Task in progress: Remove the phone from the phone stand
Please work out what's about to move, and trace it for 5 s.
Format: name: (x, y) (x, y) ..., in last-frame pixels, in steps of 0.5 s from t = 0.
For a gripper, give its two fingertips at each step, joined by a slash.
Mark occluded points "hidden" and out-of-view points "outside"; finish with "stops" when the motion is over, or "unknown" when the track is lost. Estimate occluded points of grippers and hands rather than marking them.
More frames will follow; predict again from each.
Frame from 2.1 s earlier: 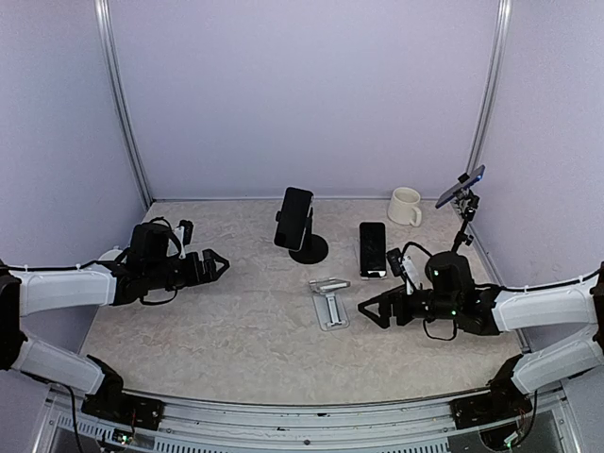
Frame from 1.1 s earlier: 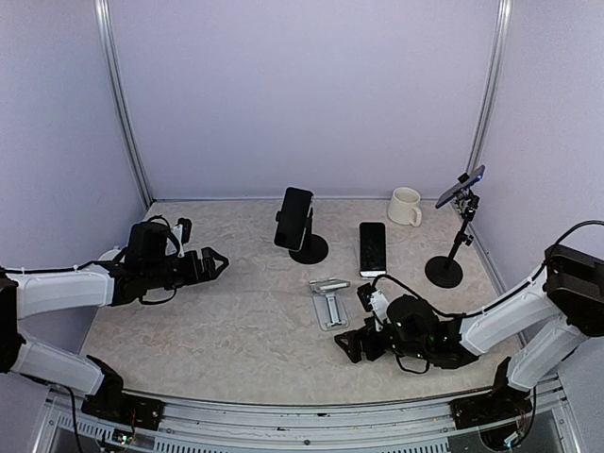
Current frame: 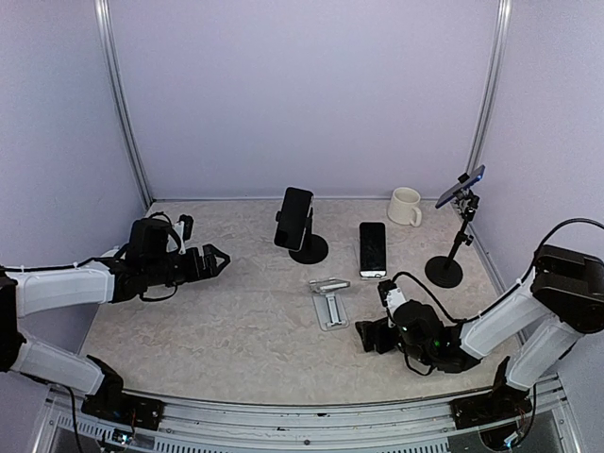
black phone in clear case: (330, 285) (330, 285) (332, 284) (333, 284) (333, 284) (344, 289) (348, 290) (344, 292) (328, 304) (307, 323) (304, 326)
silver folding phone stand: (329, 306) (329, 306) (337, 305) (337, 305) (338, 305) (351, 305) (353, 303) (349, 303) (333, 313) (310, 332) (304, 336)
robot's left gripper: (202, 267)/(228, 259) (202, 267)/(229, 259) (202, 266)/(229, 259) (204, 264)/(230, 258) (204, 262)/(230, 256) (204, 262)/(230, 255) (205, 261)/(231, 256) (212, 259)/(237, 258) (237, 267)/(259, 280) (269, 305)/(290, 331) (289, 313)/(314, 341)
robot's right gripper: (356, 325)/(386, 314) (317, 326)/(348, 308) (339, 325)/(368, 312) (348, 318)/(377, 301) (335, 311)/(368, 303) (367, 315)/(392, 313) (373, 310)/(388, 307) (370, 309)/(379, 307) (354, 315)/(359, 312) (330, 325)/(333, 321) (328, 326)/(330, 323)

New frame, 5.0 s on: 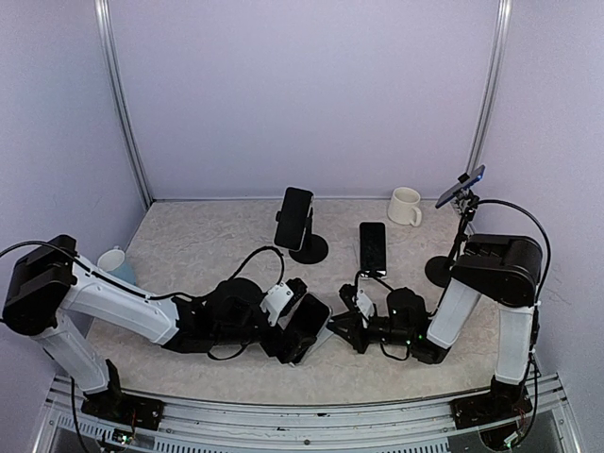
black phone in clear case: (304, 327) (304, 327) (304, 328) (298, 305) (226, 258) (193, 287) (183, 301) stops
robot's left gripper: (290, 312)/(315, 340) (294, 311)/(319, 336) (298, 312)/(321, 334) (291, 292)/(317, 311) (214, 251)/(242, 252) (180, 288)/(208, 289) (171, 296)/(198, 297) (172, 297)/(204, 300) (211, 263)/(244, 274) (259, 308)/(291, 330) (279, 330)/(312, 350)
robot's right gripper: (327, 326)/(330, 323) (326, 325)/(329, 322) (328, 324)/(330, 321) (327, 324)/(329, 321) (327, 324)/(329, 321) (326, 324)/(328, 321) (325, 325)/(327, 322) (322, 325)/(324, 322) (319, 327)/(322, 321) (317, 332)/(324, 320) (326, 335)/(336, 318)

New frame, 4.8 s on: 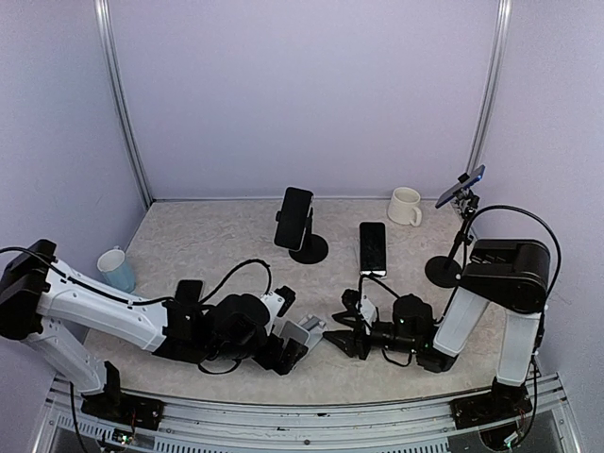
silver folding phone stand: (297, 342) (299, 342) (289, 333) (253, 288) (218, 260) (197, 245) (198, 250) stops
robot's left gripper: (273, 329)/(306, 350) (289, 326)/(321, 344) (289, 325)/(312, 337) (238, 272)/(263, 276) (184, 236)/(207, 234) (189, 233)/(210, 234) (191, 241)/(211, 242) (182, 240)/(212, 240) (223, 205)/(255, 208) (261, 231)/(293, 238) (277, 232)/(309, 240)
robot's right gripper: (323, 336)/(333, 319) (327, 333)/(338, 316) (328, 330)/(339, 313) (329, 327)/(341, 310) (329, 327)/(341, 310) (329, 328)/(340, 311) (328, 327)/(339, 310) (327, 331)/(338, 312) (323, 324)/(335, 305) (327, 314)/(339, 298) (329, 314)/(341, 298)

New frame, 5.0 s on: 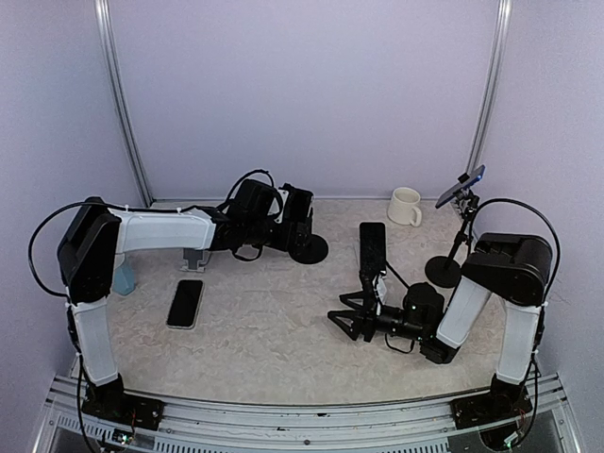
black smartphone: (293, 219) (291, 224) (283, 244) (273, 268) (271, 273) (270, 274) (270, 274) (270, 273) (271, 270) (287, 270) (237, 256)
black round-base phone stand: (305, 238) (304, 239) (297, 261) (291, 287) (291, 291) (291, 292) (290, 292) (290, 292) (291, 291) stops
robot's left gripper: (279, 231)/(310, 239) (283, 235)/(307, 242) (269, 256)/(294, 264) (263, 285)/(290, 294) (262, 289)/(289, 298) (261, 289)/(289, 300) (261, 289)/(289, 300) (259, 288)/(287, 298) (260, 285)/(286, 294) (286, 291)/(307, 306) (235, 268)/(260, 271)
robot's right gripper: (329, 314)/(341, 299) (330, 314)/(341, 299) (334, 287)/(344, 278) (319, 272)/(329, 267) (295, 286)/(304, 284) (285, 278)/(292, 277) (283, 283)/(287, 283) (284, 283)/(286, 283) (289, 281)/(292, 280) stops

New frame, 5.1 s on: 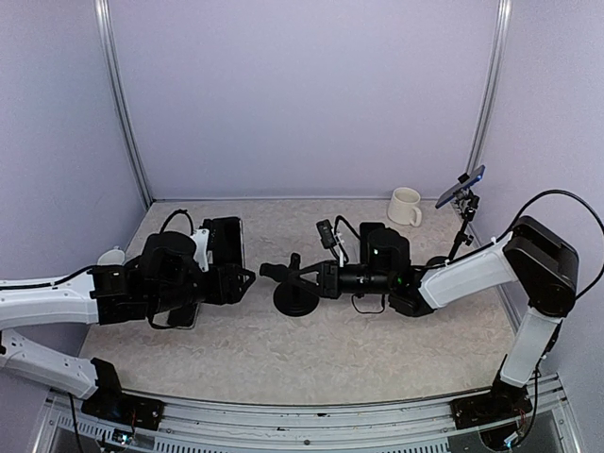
black smartphone: (226, 253) (233, 295) (239, 303) (241, 311) stops
black round-base phone stand: (293, 287) (298, 282) (299, 282) (299, 282) (299, 282) (299, 282) (299, 282) (299, 282) (299, 281) (284, 258) (259, 244)
robot's left gripper: (227, 276)/(253, 276) (222, 315)/(250, 315) (226, 320)/(253, 321) (225, 321)/(257, 323) (225, 307)/(263, 310) (234, 265)/(268, 284) (259, 249)/(274, 291) (286, 251)/(288, 288) (287, 257)/(287, 275) (273, 238)/(274, 254) (243, 222)/(246, 237)
robot's right gripper: (292, 277)/(294, 276) (297, 272)/(300, 271) (298, 271)/(301, 271) (298, 271)/(301, 270) (298, 271)/(301, 270) (297, 272)/(308, 270) (332, 268)/(342, 265) (359, 264)/(367, 264) (366, 265)/(372, 265) stops

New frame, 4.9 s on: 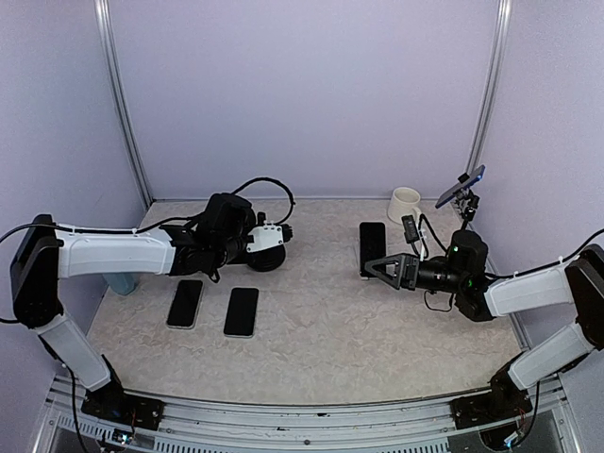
black round-base phone stand: (262, 243) (250, 246) stops
black smartphone: (373, 249) (373, 249) (373, 249) (373, 249) (373, 249) (373, 249) (373, 249) (373, 249) (373, 249) (373, 249) (351, 244)
robot's left gripper: (250, 223)/(252, 238) (233, 221)/(236, 235) (232, 214)/(240, 243) (216, 189)/(241, 226) (193, 181)/(233, 202) (180, 186)/(223, 194) (181, 196)/(223, 203) (180, 195)/(222, 202) (179, 194)/(221, 200) stops
robot's right gripper: (367, 265)/(373, 265) (366, 266)/(372, 267) (365, 266)/(371, 266) (368, 246)/(384, 248) (370, 235)/(397, 240) (359, 237)/(390, 241) (354, 240)/(386, 242) (357, 244)/(386, 245) (357, 248)/(385, 250) (360, 246)/(385, 247) (343, 225)/(370, 227)

